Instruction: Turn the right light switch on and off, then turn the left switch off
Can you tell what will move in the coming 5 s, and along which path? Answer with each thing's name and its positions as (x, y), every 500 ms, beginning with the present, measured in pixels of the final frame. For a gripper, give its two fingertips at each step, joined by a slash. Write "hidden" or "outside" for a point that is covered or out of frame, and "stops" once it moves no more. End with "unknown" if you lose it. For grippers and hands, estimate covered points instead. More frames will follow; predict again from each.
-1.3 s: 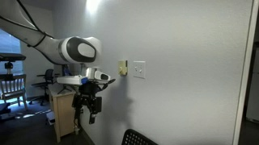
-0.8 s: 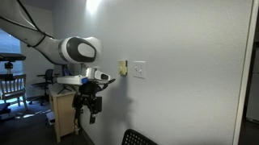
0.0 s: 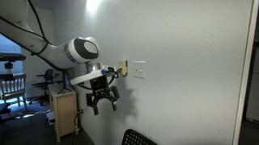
gripper: (115, 110)/(97, 114) (120, 95)/(104, 103) (122, 92)/(107, 101) (125, 86)/(114, 95) (126, 84)/(116, 93) (126, 81)/(118, 91) (126, 80)/(119, 91) (135, 78)/(127, 89) (134, 75)/(127, 85) (136, 77)/(130, 86) (139, 74)/(133, 83)

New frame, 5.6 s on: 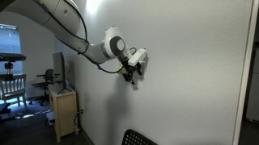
gripper: (140, 75)/(134, 84) (140, 71)/(134, 80) (139, 69)/(133, 78) (135, 63)/(129, 72) (138, 64)/(131, 72) (141, 70)/(133, 78) (140, 72)/(132, 79) (138, 69)/(130, 76) (139, 65)/(131, 73) (140, 67)/(132, 74) (140, 71)/(131, 77)

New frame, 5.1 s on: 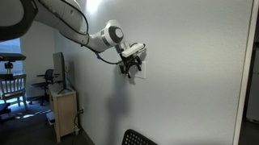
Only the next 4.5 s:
gripper: (140, 71)/(131, 78) (140, 71)/(130, 78) (135, 71)/(127, 78) (132, 68)/(124, 75) (133, 67)/(126, 74) (134, 67)/(126, 74) (135, 68)/(127, 75) (135, 71)/(127, 77) (135, 71)/(126, 77) (133, 73)/(123, 79)

